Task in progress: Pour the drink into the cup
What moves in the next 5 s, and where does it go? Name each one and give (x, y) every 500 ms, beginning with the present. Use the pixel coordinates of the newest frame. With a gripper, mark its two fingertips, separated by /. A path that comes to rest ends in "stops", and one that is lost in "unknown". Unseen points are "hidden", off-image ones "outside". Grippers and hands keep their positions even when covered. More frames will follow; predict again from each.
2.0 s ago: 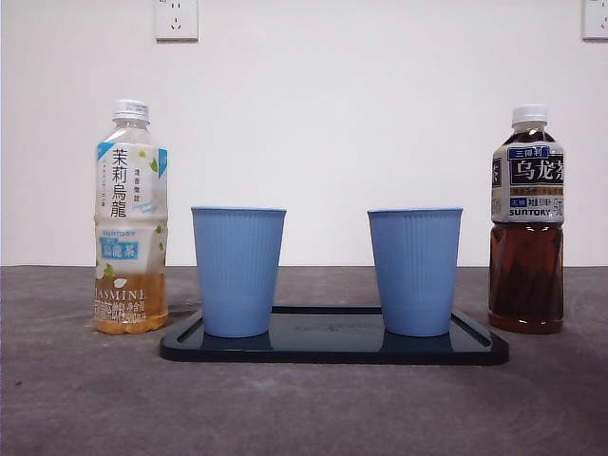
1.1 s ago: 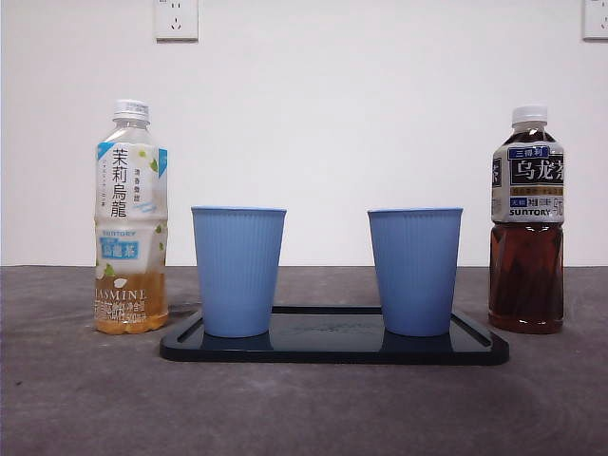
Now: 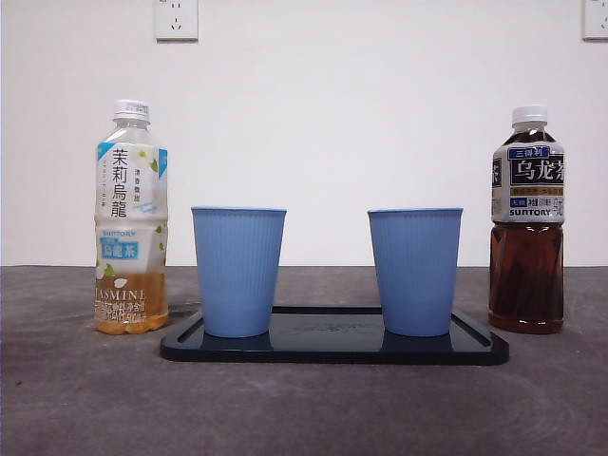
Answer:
dark oolong tea bottle: (527, 224) (527, 224) (527, 224) (527, 224) (527, 224) (527, 224) (527, 224) (538, 189) (548, 132) (547, 132) (549, 142)
right gripper: outside outside outside (555, 185)/(606, 211) (523, 212)/(597, 237) (493, 239)/(566, 260) (485, 239)/(550, 254) (502, 207)/(547, 214) (532, 162)/(567, 150) (563, 172)/(579, 141) (578, 179)/(588, 143)

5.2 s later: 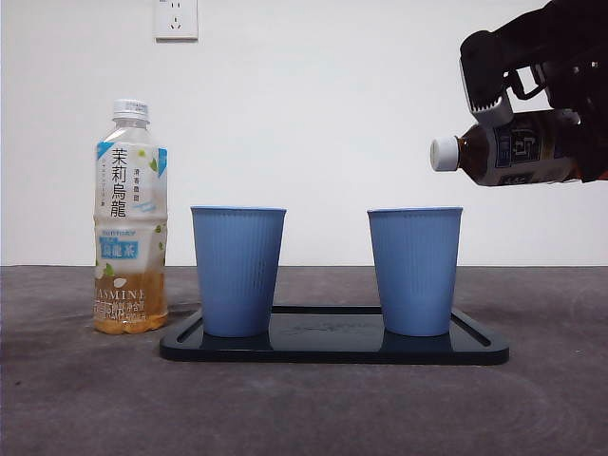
dark oolong tea bottle: (549, 145) (545, 161) (535, 143) (524, 132) (506, 177) (498, 218) (505, 223) (513, 223) stops
left gripper: outside outside outside outside outside outside outside outside outside (88, 151)/(8, 194) (136, 237)/(55, 262)
right gripper: (584, 181)/(591, 144) (581, 194)/(588, 157) (544, 174)/(565, 148) (500, 160)/(539, 154) (475, 199)/(520, 201) (466, 237)/(512, 239) (470, 246)/(521, 248) (477, 249)/(535, 251) (519, 215)/(593, 216) (527, 98)/(604, 126) (541, 30)/(606, 57)

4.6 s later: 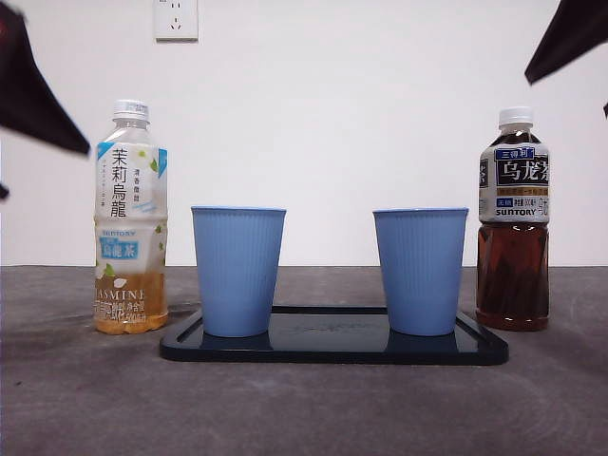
jasmine tea bottle with white label: (131, 221) (131, 221) (131, 221) (128, 221) (120, 219) (85, 148) (78, 120) (86, 116) (100, 133) (106, 151) (113, 118)
left gripper: (88, 151)/(8, 194) (144, 249)/(62, 272) (162, 248)/(87, 265) (161, 239)/(112, 252) (149, 239)/(102, 247) (90, 170)/(54, 166) (57, 148)/(33, 126) (52, 145)/(36, 112) (67, 159)/(54, 123) (72, 175)/(61, 137) (100, 140)/(74, 117)
right gripper: (527, 79)/(604, 111) (543, 23)/(606, 50) (545, 29)/(606, 56) (545, 31)/(606, 57) stops

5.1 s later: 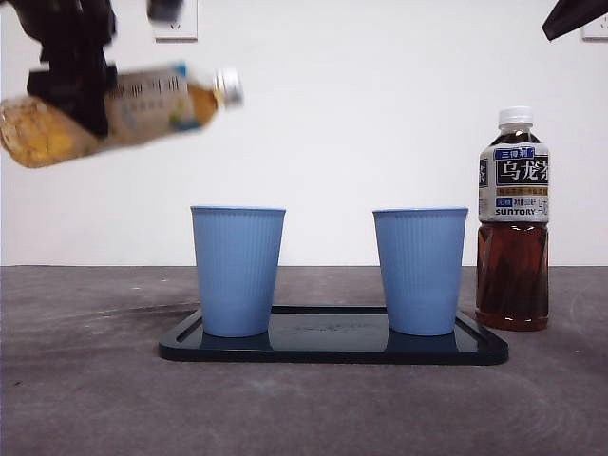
jasmine tea bottle with white label: (114, 113) (99, 55) (112, 140) (119, 185) (121, 220) (112, 221) stops
left gripper: (105, 135)/(76, 114) (120, 68)/(76, 67) (136, 158)/(93, 167) (143, 203)/(101, 211) (151, 240)/(104, 250) (151, 258)/(88, 271) (124, 220)/(42, 239) (73, 139)/(25, 160) (38, 96)/(25, 109) outside outside
right gripper: (545, 35)/(606, 62) (546, 37)/(606, 64) (547, 37)/(606, 64) (548, 38)/(606, 65) (549, 39)/(606, 66) (549, 39)/(606, 66) (550, 41)/(606, 67) (528, 81)/(569, 99) (518, 114)/(534, 123) (516, 113)/(522, 120) (513, 110)/(520, 117)

